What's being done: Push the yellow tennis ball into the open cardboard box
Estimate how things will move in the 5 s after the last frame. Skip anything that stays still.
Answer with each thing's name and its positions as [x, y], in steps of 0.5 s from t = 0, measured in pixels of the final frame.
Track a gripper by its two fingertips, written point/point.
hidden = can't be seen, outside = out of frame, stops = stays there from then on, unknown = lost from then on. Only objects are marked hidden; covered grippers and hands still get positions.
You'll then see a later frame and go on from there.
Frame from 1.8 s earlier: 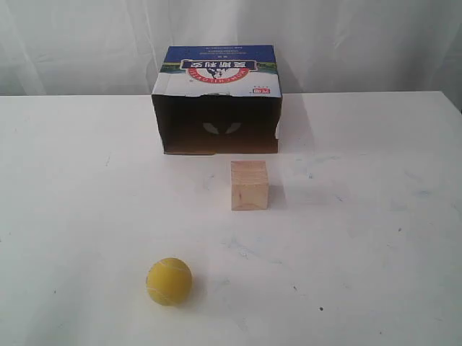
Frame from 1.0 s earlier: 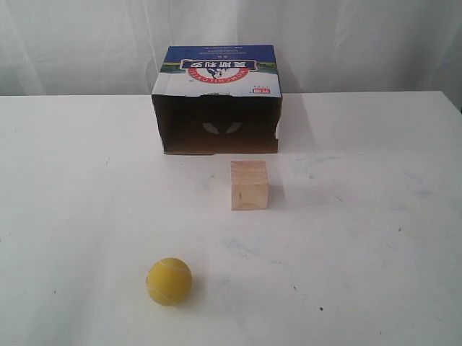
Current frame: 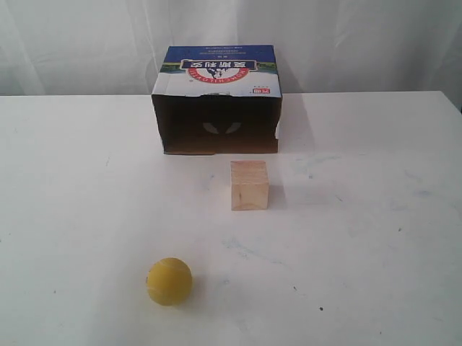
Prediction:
yellow tennis ball: [169, 282] [169, 282] [169, 282] [169, 282] [169, 282] [169, 282] [169, 282] [169, 282] [173, 281] [171, 261] [171, 240]
robot's left gripper: outside [14, 84]/[17, 85] [74, 127]/[77, 128] [78, 132]/[81, 132] [90, 113]/[93, 114] [107, 224]/[110, 227] [140, 254]/[142, 256] [161, 269]/[163, 271] [168, 286]/[170, 289] [176, 242]/[178, 244] [159, 166]/[161, 168]

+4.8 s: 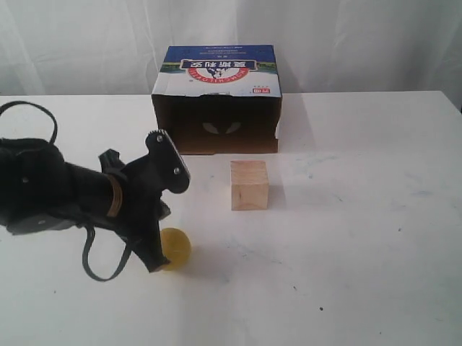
yellow tennis ball: [170, 249] [173, 227] [176, 205] [177, 187] [177, 186] [182, 177] [184, 159] [186, 150] [188, 156] [195, 159] [196, 120]
robot's left gripper: [165, 211]/[166, 213] [127, 149]/[129, 152] [153, 193]/[154, 195] [171, 179]/[172, 181] [168, 181]/[169, 182] [187, 162]/[188, 163] [166, 107]/[167, 109] [162, 184]/[164, 187] [165, 195]/[166, 197] [181, 186]/[182, 188] [190, 98]/[191, 99]

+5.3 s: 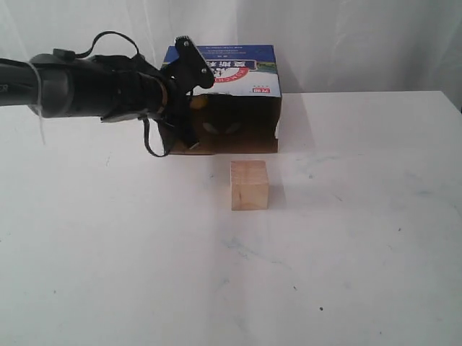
yellow tennis ball: [196, 97] [193, 105] [195, 121] [200, 130] [202, 133] [198, 128] [194, 123] [193, 123] [194, 128] [201, 132] [197, 129]
robot's left gripper: [186, 105]/[188, 107] [173, 176]/[175, 178] [119, 196]/[122, 198] [58, 218]/[61, 220] [55, 220]/[58, 222] [55, 223]/[58, 225] [48, 254]/[51, 256] [36, 259]/[39, 261] outside outside outside

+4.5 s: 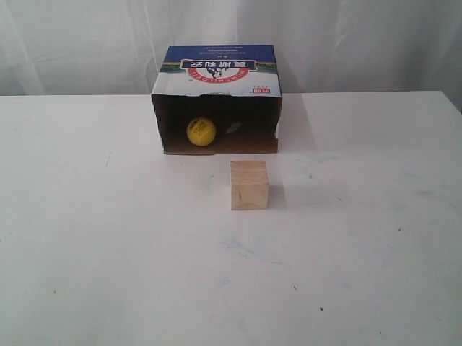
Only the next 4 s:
yellow tennis ball: [201, 132] [197, 129] [193, 125] [192, 124] [194, 127] [197, 130] [196, 125] [196, 127] [197, 130]

